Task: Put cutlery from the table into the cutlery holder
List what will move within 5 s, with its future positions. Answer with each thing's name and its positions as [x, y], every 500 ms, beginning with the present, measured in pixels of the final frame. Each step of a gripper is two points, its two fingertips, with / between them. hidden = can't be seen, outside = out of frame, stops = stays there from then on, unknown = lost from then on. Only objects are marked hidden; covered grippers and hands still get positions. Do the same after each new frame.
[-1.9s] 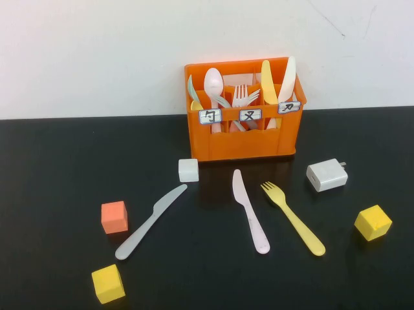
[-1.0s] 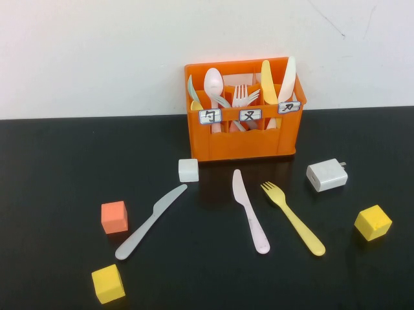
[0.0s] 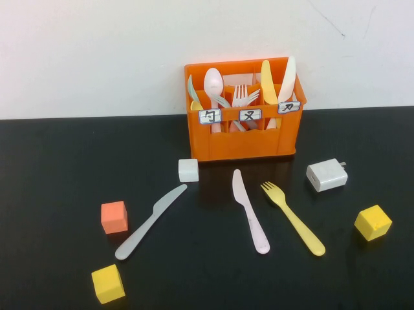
robot's left gripper: outside outside outside outside outside outside outside [85, 203]/[85, 203] [156, 212]/[156, 212] [154, 219]/[163, 222] [150, 213]/[170, 221]

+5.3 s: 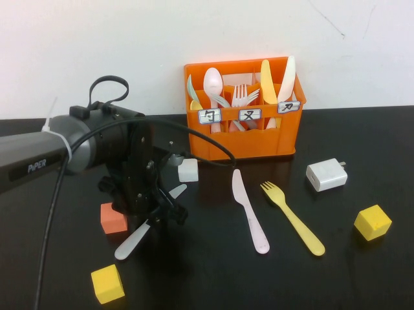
grey-blue plastic knife: [151, 222] [152, 222] [154, 217] [163, 179] [174, 87] [189, 25] [219, 13] [277, 26] [287, 44] [286, 69] [285, 93]
robot's left gripper: [148, 219]/[167, 227] [151, 223]/[163, 228] [155, 223]/[161, 225] [162, 189]/[168, 191] [171, 100]/[177, 101] outside [219, 12]/[225, 10] [293, 17]/[299, 16] [295, 49]/[301, 49] [285, 58]/[313, 61] [288, 5]/[290, 6]

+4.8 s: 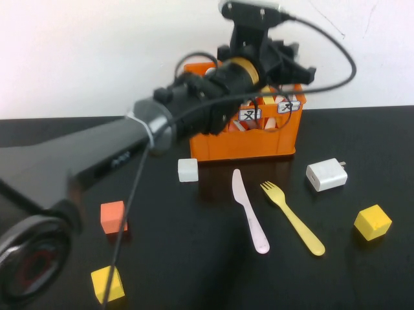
yellow plastic fork: [293, 218] [293, 218] [293, 218] [293, 218] [293, 218] [293, 218] [293, 218] [294, 218] [291, 191] [279, 124] [266, 68]
robot's left gripper: [293, 41]/[304, 43] [242, 19]/[242, 19] [159, 142]/[160, 142] [96, 262]/[96, 262] [91, 289]/[91, 289] [92, 285]/[93, 285] [93, 287]/[93, 287] [95, 284]/[95, 284] [95, 282]/[96, 282] stops
robot's right gripper: outside outside outside [346, 215]/[346, 215] [299, 206]/[300, 206] [286, 221]/[300, 205] [288, 227]/[302, 211] [294, 223]/[298, 218] [293, 213]/[298, 207] [279, 133]/[286, 128] [257, 42]/[265, 38]

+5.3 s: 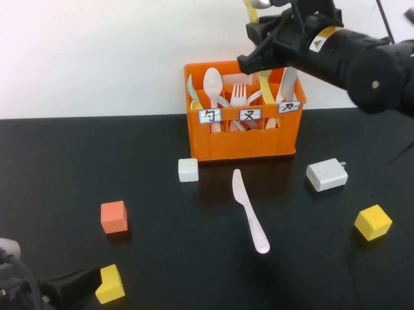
yellow plastic fork: [257, 36] [249, 35] [242, 49] [241, 64] [243, 95] [245, 113] stops
robot's right gripper: [252, 29]/[260, 25] [241, 38]/[249, 36] [236, 61]/[243, 58] [230, 64]/[246, 56] [245, 47]/[246, 47] [260, 177]/[260, 177] [222, 226]/[239, 214] [234, 230]/[251, 217] [235, 220]/[253, 208] [242, 225]/[259, 211] [247, 224]/[259, 212]

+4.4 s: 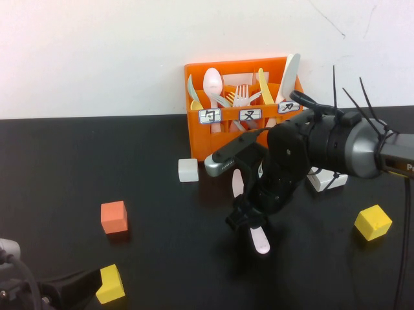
pink plastic knife: [250, 212] [251, 212] [252, 211] [250, 202] [232, 147] [228, 54] [249, 43] [262, 40] [261, 49] [261, 59] [277, 88]
robot's right gripper: [243, 225]/[259, 212] [245, 225]/[260, 210] [251, 222]/[255, 217] [253, 207]/[258, 202] [235, 156]/[240, 150] [238, 45]/[245, 40] [245, 32]/[252, 29] [264, 35]/[271, 34] [270, 50]/[277, 49] [259, 77]/[267, 74] [258, 65]/[275, 59]

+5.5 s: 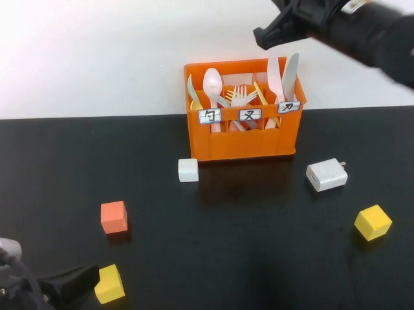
robot's left gripper: [95, 276]/[95, 276] [88, 266]/[89, 266] [27, 260]/[28, 260] [17, 270]/[17, 270] [21, 274]/[21, 274] [20, 273]/[20, 273] [20, 273]/[20, 273] [19, 274]/[19, 274] outside outside outside
robot's right gripper: outside [274, 18]/[274, 18] [359, 133]/[359, 133] outside outside outside outside stops

